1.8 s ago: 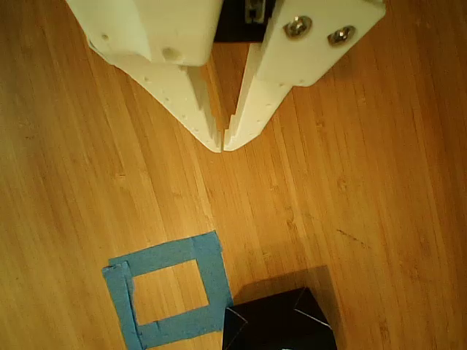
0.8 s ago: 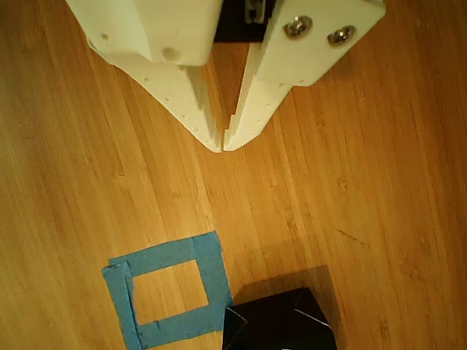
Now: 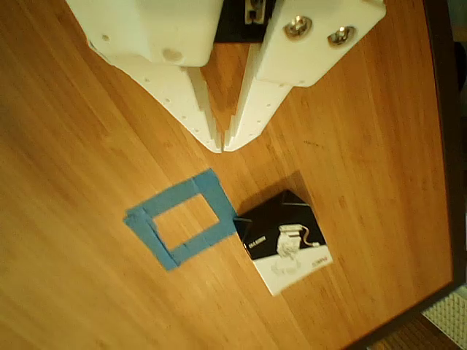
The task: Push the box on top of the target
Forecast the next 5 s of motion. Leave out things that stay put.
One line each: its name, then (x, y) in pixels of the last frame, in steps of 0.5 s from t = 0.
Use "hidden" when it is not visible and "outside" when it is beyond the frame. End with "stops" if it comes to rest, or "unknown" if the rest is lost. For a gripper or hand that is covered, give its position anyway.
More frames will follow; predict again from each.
black and white servo box: (282, 239) (258, 184) (234, 129) (226, 79) (223, 40) (221, 44) (221, 52) (221, 59) (219, 64) (213, 65) (209, 66)

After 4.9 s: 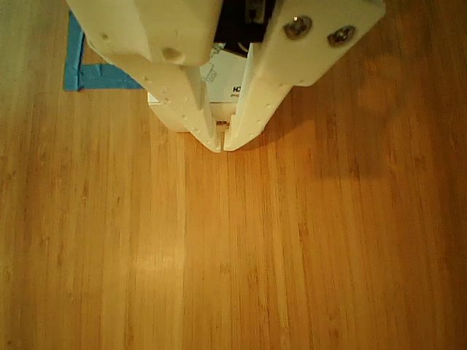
black and white servo box: (209, 66) (211, 68) (214, 71) (218, 65) (177, 55) (102, 108) (121, 194) (156, 230) (170, 212) (155, 193) (165, 209)

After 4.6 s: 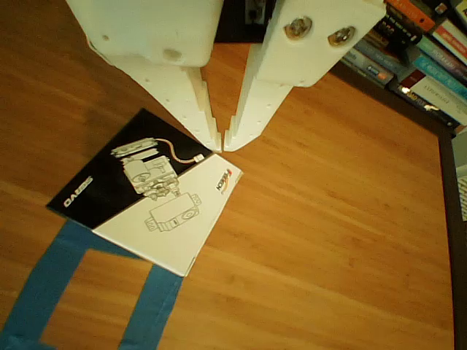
black and white servo box: (150, 190) (169, 214) (183, 218) (190, 202) (182, 199) (160, 195) (168, 205) (187, 223) (198, 220) (200, 210) (180, 198)

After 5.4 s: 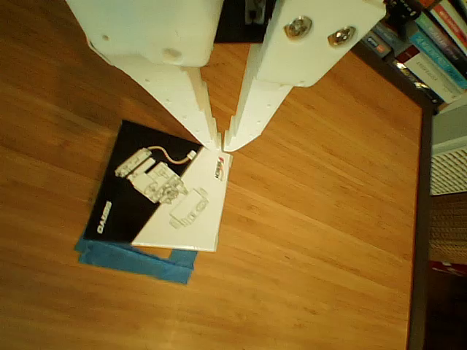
black and white servo box: (161, 187) (153, 180) (159, 189) (166, 196) (176, 201) (183, 203) (177, 208) (161, 211) (142, 191) (139, 188) (95, 198)

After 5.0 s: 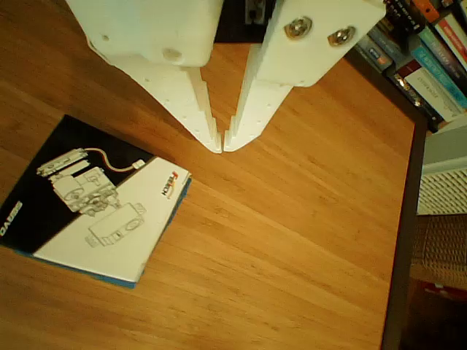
black and white servo box: (95, 198) (111, 158) (149, 174) (172, 183) (177, 187) (185, 205) (190, 227) (184, 267) (176, 296) (172, 302) (169, 302)

